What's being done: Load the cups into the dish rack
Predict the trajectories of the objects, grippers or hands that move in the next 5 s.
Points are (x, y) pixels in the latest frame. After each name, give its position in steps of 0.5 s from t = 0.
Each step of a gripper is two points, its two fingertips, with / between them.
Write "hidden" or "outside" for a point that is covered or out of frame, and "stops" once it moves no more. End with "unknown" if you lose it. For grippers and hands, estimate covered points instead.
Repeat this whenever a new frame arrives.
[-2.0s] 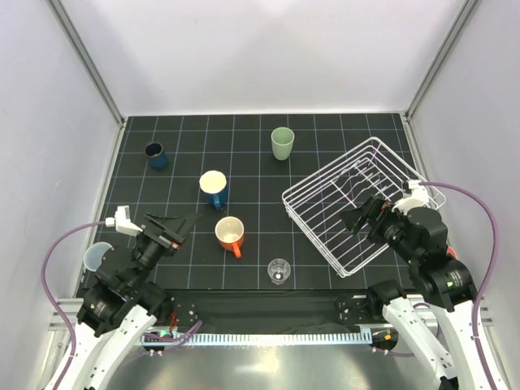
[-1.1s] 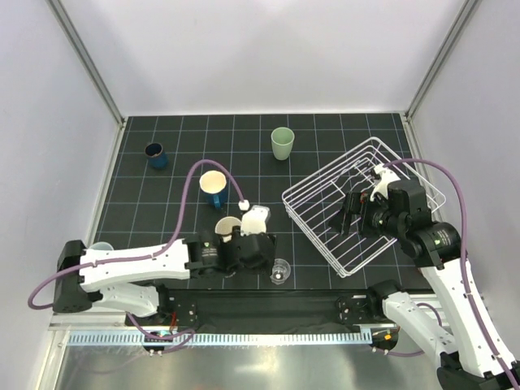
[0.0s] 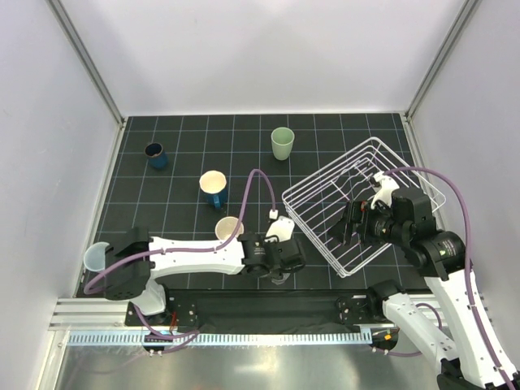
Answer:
clear glass tumbler: (279, 271) (283, 271) (287, 242) (294, 235) (307, 232) (313, 234) (313, 232) (310, 222) (328, 194) (383, 186) (416, 189)
robot's left gripper: (265, 265)/(275, 268) (274, 266)/(274, 266) (272, 239)/(273, 239) (281, 230)/(281, 230) (295, 225)/(295, 225) (303, 230)/(303, 230) (302, 228)/(302, 228) (269, 235)/(277, 233) (239, 207)/(267, 210) (227, 209)/(255, 217) (210, 206)/(240, 211)
robot's right gripper: (330, 231)/(355, 229) (330, 235)/(356, 233) (318, 232)/(334, 230) (314, 228)/(317, 223) (322, 237)/(316, 226) (324, 237)/(316, 226) (320, 234)/(317, 230) (317, 226)/(316, 222) (329, 193)/(342, 196) (385, 179)/(397, 188) (417, 185)/(429, 194)

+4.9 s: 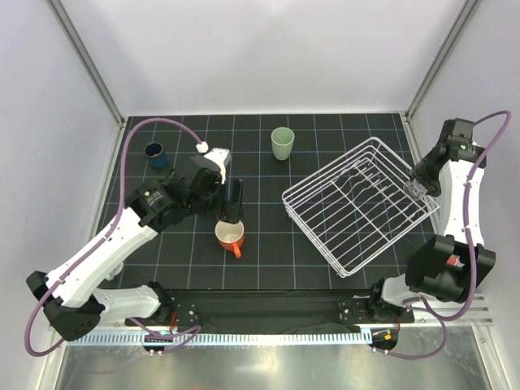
clear glass tumbler: (416, 188) (418, 196) (413, 203) (412, 204) (412, 204) (412, 204) hidden hidden hidden hidden (412, 204)
robot's left gripper: (212, 207)/(241, 212) (204, 201)/(234, 205) (203, 200)/(233, 205) (203, 200)/(233, 204) (204, 200)/(234, 205) (201, 196)/(233, 198) (191, 173)/(220, 163) (173, 141)/(197, 133) (153, 144)/(174, 137) (158, 147)/(174, 142) (163, 150)/(170, 148)
robot's right gripper: (415, 183)/(427, 193) (416, 190)/(428, 199) (411, 198)/(422, 206) (410, 201)/(421, 210) (405, 201)/(424, 214) (386, 176)/(410, 186) (324, 193)/(354, 194) (312, 215)/(339, 211) (304, 227)/(330, 221) stops

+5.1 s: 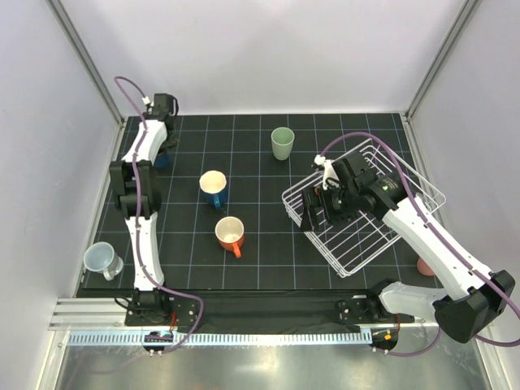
small dark blue mug: (158, 155) (163, 154) (205, 151) (269, 165) (289, 199) (295, 218) (294, 221) (300, 222) (309, 222) (306, 220) (301, 218)
robot's left gripper: (164, 149)/(169, 148) (167, 153)/(168, 152) (210, 128)/(211, 128) (283, 162)/(284, 162) (288, 203)/(288, 204) (292, 219)/(292, 220) (293, 221)/(293, 222) (299, 222)/(299, 222) (309, 223)/(309, 223) (307, 226)/(307, 226) (299, 222)/(301, 227)
robot's right gripper: (302, 229)/(327, 222) (306, 229)/(332, 222) (308, 231)/(332, 221) (314, 233)/(334, 219) (323, 240)/(335, 219) (303, 229)/(310, 215) (301, 226)/(306, 214) (300, 226)/(303, 218) (309, 227)/(313, 218) (308, 229)/(313, 221) (302, 228)/(309, 222)

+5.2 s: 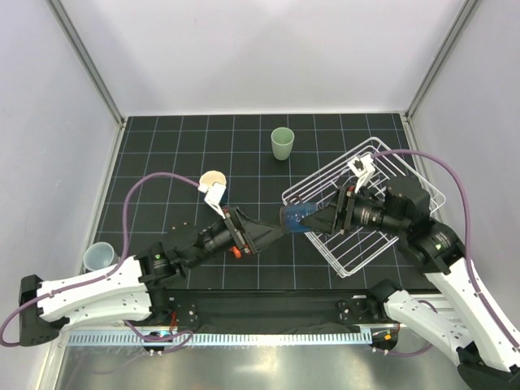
small dark blue mug: (299, 217) (320, 187) (365, 168) (399, 172) (404, 178) (402, 185) (398, 188) (396, 189) (397, 189) (397, 189) hidden
robot's left gripper: (274, 225)/(286, 228) (234, 223)/(257, 227) (230, 234)/(256, 242) (205, 237)/(231, 245) (205, 238)/(234, 246) (205, 238)/(233, 247) (204, 238)/(232, 247) (204, 236)/(233, 245) (206, 224)/(236, 234) (210, 214)/(240, 221) (206, 218)/(237, 216)
robot's right gripper: (301, 219)/(311, 214) (315, 188)/(334, 188) (366, 161)/(387, 165) (397, 168)/(419, 166) (405, 177)/(426, 172) (395, 183)/(414, 176) (388, 189)/(405, 181) (388, 191)/(405, 183) (388, 191)/(412, 184) (379, 173)/(405, 168) (315, 169)/(344, 162)

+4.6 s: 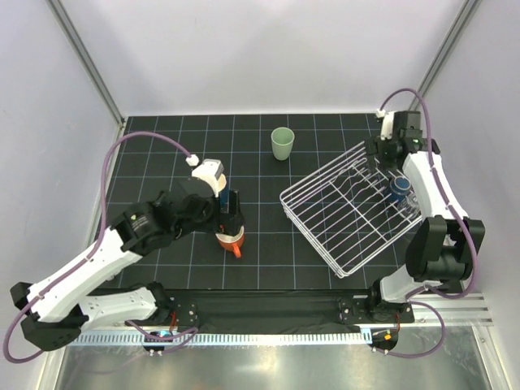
blue mug with cream interior: (214, 188) (214, 188) (214, 188) (214, 188) (214, 188) (216, 191) (222, 204) (229, 206) (238, 198) (231, 199) (226, 197)
orange mug: (230, 235) (230, 235) (230, 235) (230, 235) (230, 235) (230, 236) (232, 242) (236, 259) (257, 281) (255, 286) (254, 286)
robot's left gripper: (212, 214)/(243, 220) (205, 219)/(236, 215) (199, 200)/(224, 191) (196, 192)/(219, 184) (195, 190)/(207, 186) (205, 192)/(206, 192) (204, 199)/(205, 199) (216, 208)/(217, 208) (225, 202)/(225, 202) (221, 203)/(221, 203) (213, 200)/(213, 200)
robot's right gripper: (371, 168)/(397, 164) (313, 170)/(342, 165) (314, 178)/(342, 176) (313, 186)/(339, 184) (306, 204)/(328, 202) (300, 204)/(322, 205) (295, 189)/(317, 190) (284, 194)/(302, 196) (276, 214)/(293, 215) (280, 217)/(299, 217) (287, 217)/(308, 216)

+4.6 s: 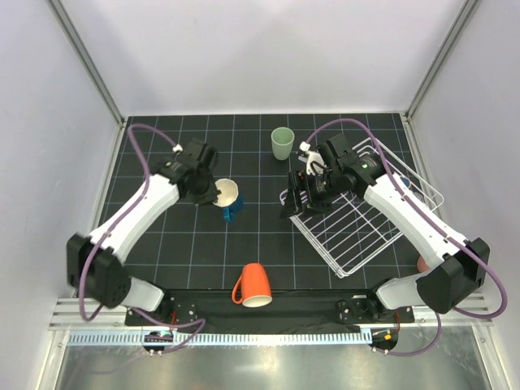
orange mug: (254, 286) (254, 286) (254, 286) (254, 286) (254, 286) (254, 286) (254, 286) (254, 286) hidden hidden (269, 271)
robot's left gripper: (215, 201)/(216, 201) (216, 195)/(216, 195) (206, 202)/(224, 199) (194, 199)/(219, 194) (224, 257)/(249, 268) (225, 266)/(249, 278) (214, 250)/(239, 251) (191, 225)/(213, 218) (183, 224)/(205, 218) (185, 223)/(206, 218) (192, 224)/(211, 220)
robot's right gripper: (282, 217)/(302, 217) (289, 217)/(309, 216) (289, 219)/(310, 218) (289, 218)/(310, 217) (292, 222)/(313, 218) (297, 228)/(318, 223) (278, 285)/(294, 267) (260, 306)/(273, 288) (253, 301)/(268, 285) (267, 285)/(267, 285) (268, 250)/(268, 250)

